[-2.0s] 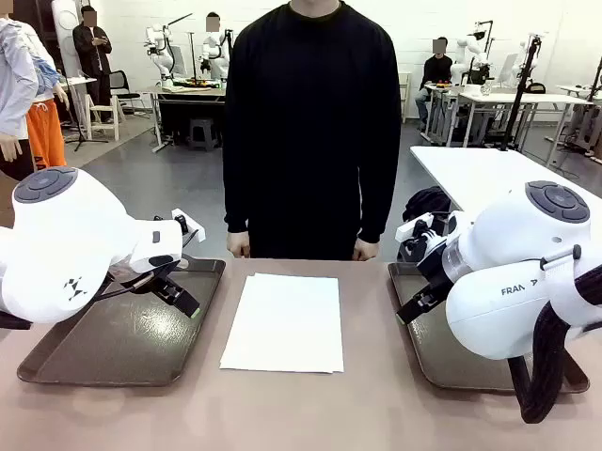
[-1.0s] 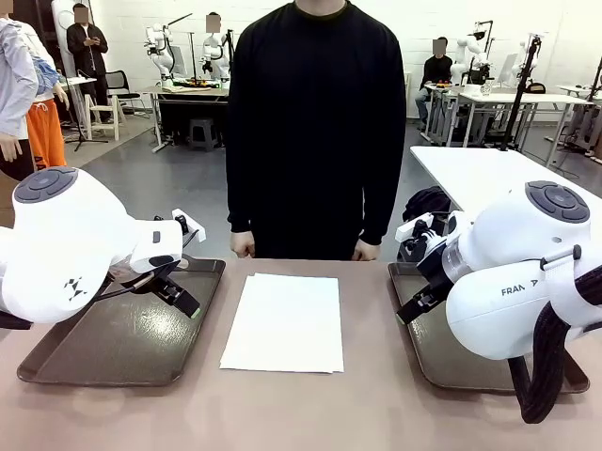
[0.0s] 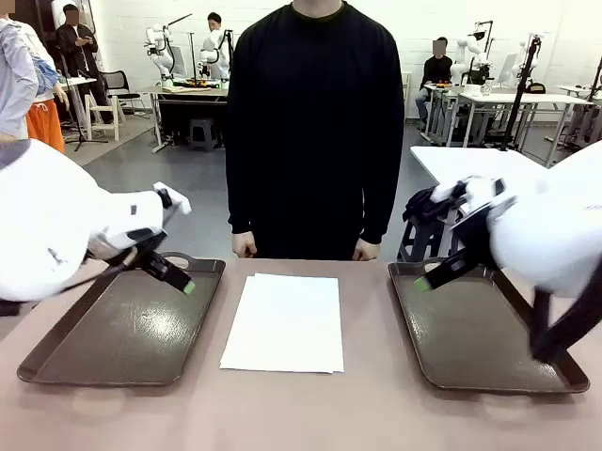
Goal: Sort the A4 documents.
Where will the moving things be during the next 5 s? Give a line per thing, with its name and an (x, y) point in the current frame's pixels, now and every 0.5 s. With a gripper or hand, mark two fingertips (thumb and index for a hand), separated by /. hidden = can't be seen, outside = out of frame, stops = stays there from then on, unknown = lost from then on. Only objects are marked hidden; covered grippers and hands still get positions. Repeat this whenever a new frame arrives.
white paper sheet: (286, 322) (286, 322) (286, 322) (286, 322) (286, 322) (286, 322) (287, 321) (289, 319) (293, 294) (287, 270) (283, 256)
hand on the left: (254, 252)/(246, 256) (253, 251)/(246, 256) (252, 250)/(246, 256) (252, 249)/(246, 256) (253, 247)/(247, 255) (257, 241)/(253, 249) (271, 246)/(258, 258) (284, 275)/(254, 296) (281, 255)/(259, 274) (256, 242)/(245, 252) (246, 231)/(238, 238)
hand on the right: (355, 258)/(361, 260) (353, 258)/(360, 260) (352, 258)/(359, 260) (351, 258)/(358, 260) (351, 258)/(358, 260) (350, 253)/(357, 255) (332, 249)/(343, 256) (311, 269)/(329, 285) (314, 255)/(332, 271) (312, 238)/(329, 246) (310, 230)/(328, 236)
robot's left gripper: (191, 295)/(161, 275) (141, 250)/(120, 231) (98, 242)/(82, 224) (93, 242)/(79, 224) stops
robot's right gripper: (444, 273)/(414, 291) (522, 237)/(501, 253) (567, 224)/(547, 240) stops

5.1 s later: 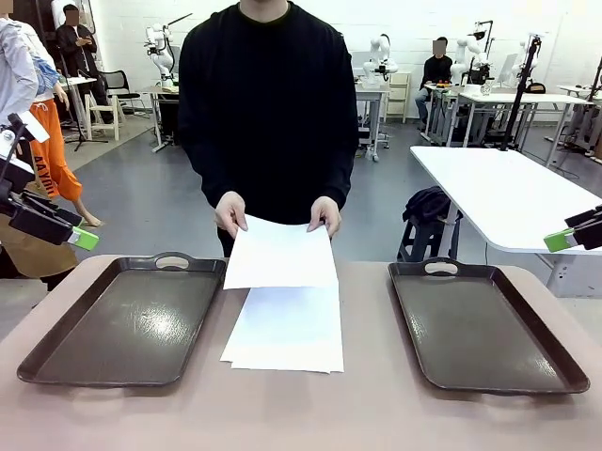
white paper sheet: (282, 254) (280, 255) (285, 255) (296, 242) (303, 234) (308, 227) (311, 222) (309, 218) (307, 215) stops
hand on the left: (245, 229)/(237, 236) (245, 231)/(236, 238) (250, 232)/(242, 238) (212, 237)/(181, 251) (195, 241)/(161, 257) (186, 244)/(156, 260) stops
hand on the right: (309, 229)/(327, 235) (318, 230)/(330, 236) (323, 235)/(333, 238) (331, 231)/(341, 233) (339, 227)/(349, 230) (346, 224)/(357, 227) (351, 222)/(361, 225) (350, 220)/(361, 223) (349, 218)/(360, 221) stops
robot's left gripper: (93, 244)/(79, 225) (93, 244)/(79, 225) (93, 244)/(79, 225) (93, 244)/(79, 225) (93, 244)/(79, 225) (93, 244)/(79, 225) (108, 246)/(93, 231) (194, 234)/(172, 238) (241, 209)/(223, 230) (265, 195)/(250, 225) (279, 201)/(265, 234)

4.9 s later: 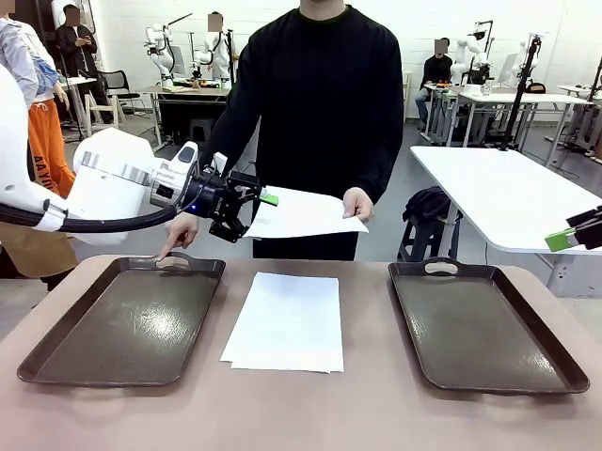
white paper sheet: (304, 214) (304, 215) (303, 214) (303, 214) (304, 213) (303, 222) (292, 228) (294, 229) (276, 238) (200, 276) (185, 297)
hand on the right: (344, 216)/(357, 220) (344, 217)/(357, 221) (344, 216)/(357, 220) (343, 215)/(357, 220) (342, 215)/(357, 220) (342, 214)/(356, 222) (343, 246)/(351, 252) (357, 254)/(363, 257) (360, 256)/(366, 259) stops
robot's left gripper: (277, 202)/(263, 233) (279, 196)/(267, 233) (281, 198)/(275, 228) (286, 208)/(285, 217) (284, 210)/(284, 212) (284, 212)/(283, 212) (283, 212)/(283, 213) (283, 212)/(283, 213) (276, 216)/(276, 217) (192, 250)/(192, 250) (181, 272)/(181, 273)

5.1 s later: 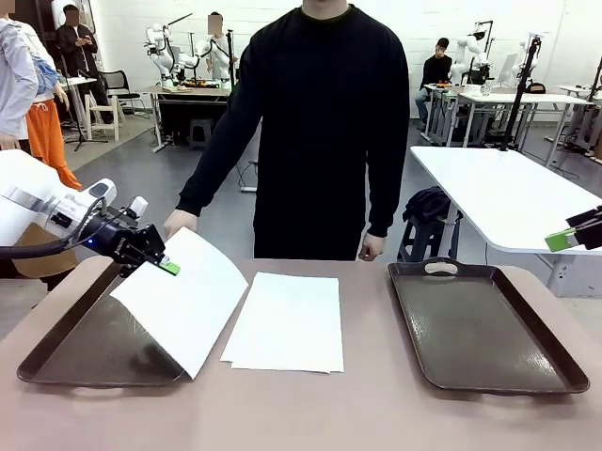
white paper sheet: (185, 301) (162, 301) (158, 308) (152, 313) stops
hand on the left: (183, 245)/(164, 253) (183, 247)/(167, 249) (181, 246)/(158, 253) (180, 244)/(153, 254) (205, 239)/(186, 247) (248, 231)/(242, 237) (243, 244)/(236, 247) (258, 246)/(251, 251) stops
robot's left gripper: (177, 274)/(177, 274) (145, 284)/(144, 285) (141, 299)/(141, 300) (136, 302)/(130, 305) (138, 299)/(115, 310) (131, 291)/(96, 304) (133, 287)/(97, 300) (133, 289)/(97, 302) (133, 289)/(97, 302) (138, 254)/(103, 259) (120, 216)/(95, 214)

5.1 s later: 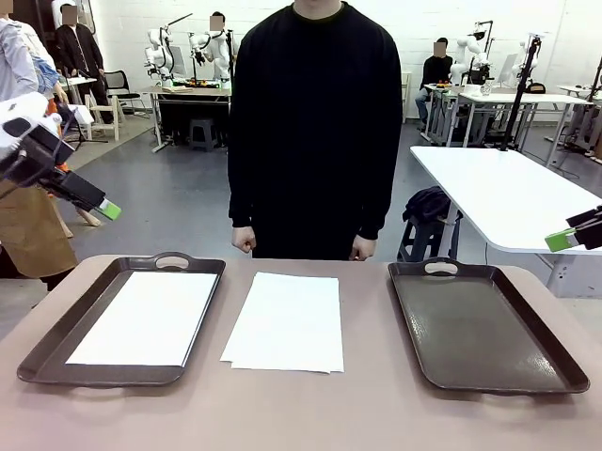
white paper sheet: (287, 319) (287, 319) (287, 319) (287, 319) (287, 319) (286, 319) (282, 315) (280, 290) (281, 253) (282, 243) (287, 235)
hand on the left: (254, 246)/(248, 252) (255, 247)/(249, 252) (256, 247)/(250, 253) (259, 240)/(253, 246) (269, 247)/(253, 253) (274, 277)/(247, 280) (265, 273)/(247, 274) (255, 253)/(242, 255) (249, 233)/(236, 237) (249, 227)/(238, 232) (259, 220)/(248, 225)
hand on the right: (352, 257)/(359, 260) (353, 257)/(361, 260) (355, 257)/(362, 260) (350, 248)/(357, 252) (334, 244)/(341, 253) (319, 257)/(328, 275) (317, 256)/(327, 275) (319, 247)/(330, 266) (317, 233)/(328, 245) (316, 228)/(328, 233) (327, 225)/(337, 230)
robot's left gripper: (116, 216)/(94, 212) (108, 198)/(87, 187) (111, 205)/(90, 197) stops

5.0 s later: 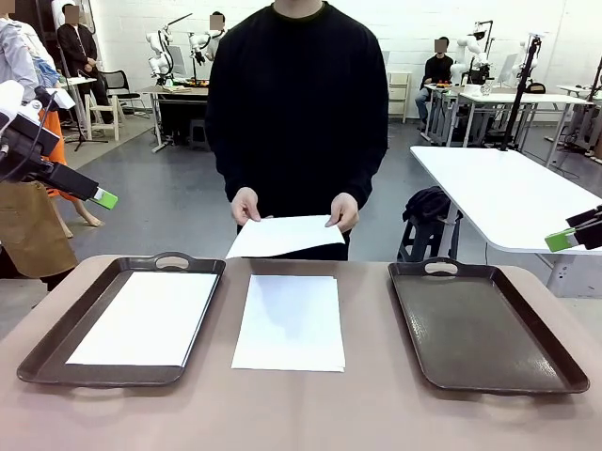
white paper sheet: (287, 235) (293, 228) (290, 224) (285, 219) (290, 215) (297, 210) (297, 214) (292, 213) (290, 211) stops
hand on the left: (259, 220)/(248, 225) (271, 217)/(261, 222) (222, 235)/(202, 246) (163, 253)/(135, 272) (148, 249)/(121, 272) (163, 244)/(136, 265) (170, 241)/(143, 260) stops
hand on the right: (327, 225)/(337, 230) (337, 223)/(341, 230) (333, 221)/(331, 229) (329, 219)/(318, 227) (332, 217)/(322, 224) (342, 212)/(332, 221) (340, 216)/(350, 221) (336, 216)/(348, 221) (335, 215)/(347, 220) stops
robot's left gripper: (112, 203)/(90, 197) (112, 203)/(90, 197) (112, 203)/(90, 197) (112, 203)/(90, 197) (112, 203)/(90, 197) (121, 204)/(100, 199) (195, 203)/(175, 213) (226, 193)/(211, 217) (245, 202)/(233, 231) (255, 197)/(247, 233) (265, 196)/(260, 236)

